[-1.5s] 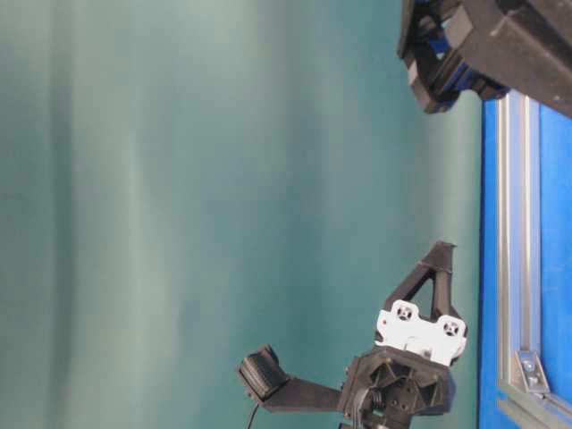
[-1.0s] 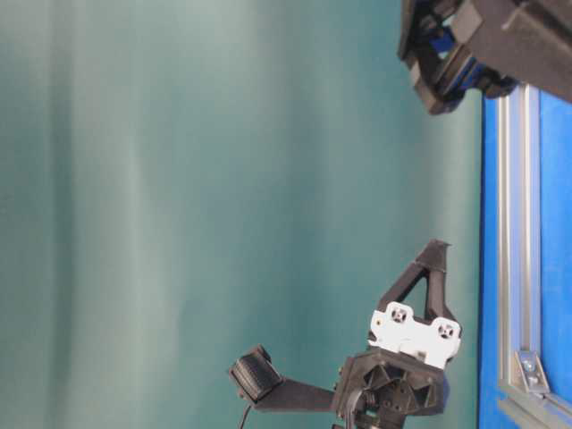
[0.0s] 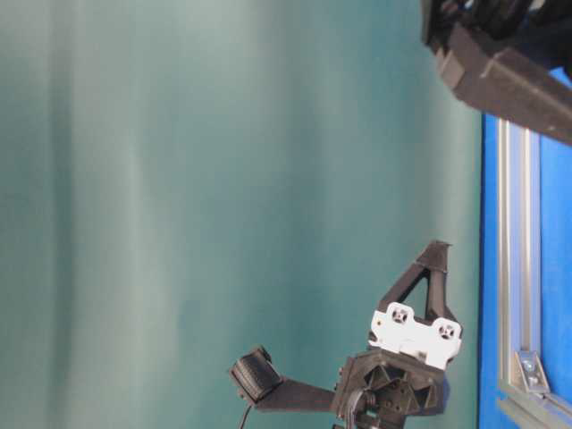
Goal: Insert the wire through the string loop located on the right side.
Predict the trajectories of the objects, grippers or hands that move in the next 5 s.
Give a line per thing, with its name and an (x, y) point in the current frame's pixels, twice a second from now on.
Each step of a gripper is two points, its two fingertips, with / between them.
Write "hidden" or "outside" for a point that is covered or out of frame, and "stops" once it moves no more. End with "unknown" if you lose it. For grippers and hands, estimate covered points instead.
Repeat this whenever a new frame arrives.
left gripper: (441, 242)/(442, 244) (445, 245)/(447, 247) (450, 248)/(452, 250) stops

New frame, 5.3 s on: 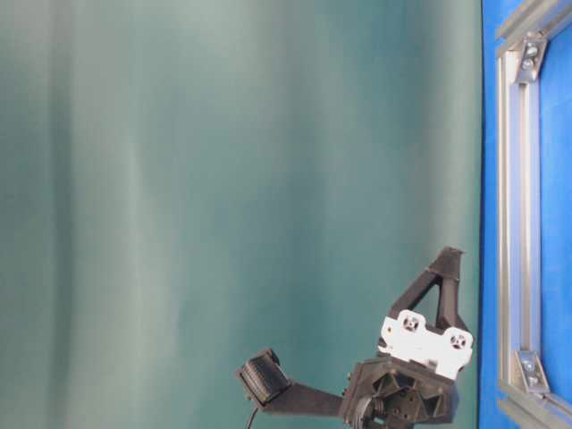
left gripper: (454, 248)/(456, 250) (453, 248)/(455, 250) (453, 248)/(455, 250) (453, 248)/(455, 249) (453, 248)/(455, 249) (453, 248)/(455, 249) (452, 247)/(454, 248) (449, 244)/(451, 246) (448, 242)/(450, 244) (459, 234)/(461, 236) (492, 219)/(494, 221)

